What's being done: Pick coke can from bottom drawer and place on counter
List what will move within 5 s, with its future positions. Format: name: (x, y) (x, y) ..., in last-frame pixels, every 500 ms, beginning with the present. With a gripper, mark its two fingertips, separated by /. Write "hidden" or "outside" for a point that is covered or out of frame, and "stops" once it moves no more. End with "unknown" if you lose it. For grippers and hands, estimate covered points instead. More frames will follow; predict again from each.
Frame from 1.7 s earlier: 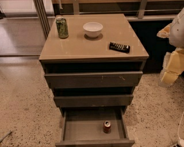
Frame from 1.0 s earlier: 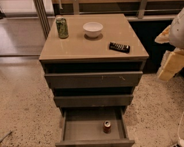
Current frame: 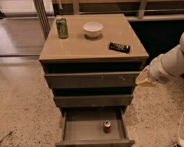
robot gripper with yellow fingers: (136, 81)/(136, 83) (135, 80)/(135, 82) (135, 86)/(135, 88) (134, 96)/(134, 99) (131, 110)/(131, 113) (130, 112)/(130, 115) (131, 114)/(131, 117) (130, 117)/(130, 121) (126, 121)/(127, 124) (125, 121)/(126, 124) (123, 121)/(123, 123)

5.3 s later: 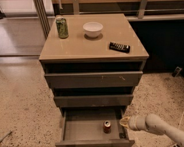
robot gripper with yellow fingers: (120, 121)/(120, 123) (117, 121)/(117, 124) (116, 122)/(116, 124) (115, 123)/(115, 125) (115, 121)/(114, 128) (114, 119)/(112, 131) (114, 116)/(111, 134) (111, 117)/(109, 132) (109, 118)/(107, 130) (107, 119)/(105, 128) (107, 119)/(106, 128)

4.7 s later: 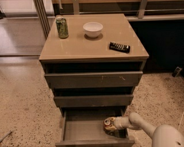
red coke can: (107, 125) (107, 125) (109, 124) (112, 120) (114, 118) (115, 115) (116, 109) (118, 102) (118, 100) (117, 98) (116, 87)
robot gripper with yellow fingers: (107, 119)/(105, 128) (107, 118)/(106, 128) (108, 117)/(108, 127) (111, 113)/(111, 123) (113, 111)/(113, 121) (114, 108)/(114, 119) (115, 100)/(115, 112) (117, 93)/(117, 106) (117, 91)/(117, 104) (116, 88)/(116, 101) (115, 77)/(114, 90)

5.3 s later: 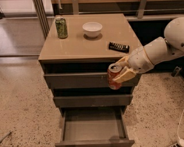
red coke can: (115, 76) (114, 73) (110, 62) (106, 54) (103, 49) (102, 45) (102, 42) (102, 40) (102, 38) stops
robot gripper with yellow fingers: (114, 66)/(113, 80) (113, 62)/(112, 76) (110, 51)/(107, 65) (107, 42)/(103, 56) (104, 38)/(99, 50) (103, 35)/(98, 46) (103, 34)/(98, 43) (102, 32)/(98, 40) (102, 30)/(97, 38) stops

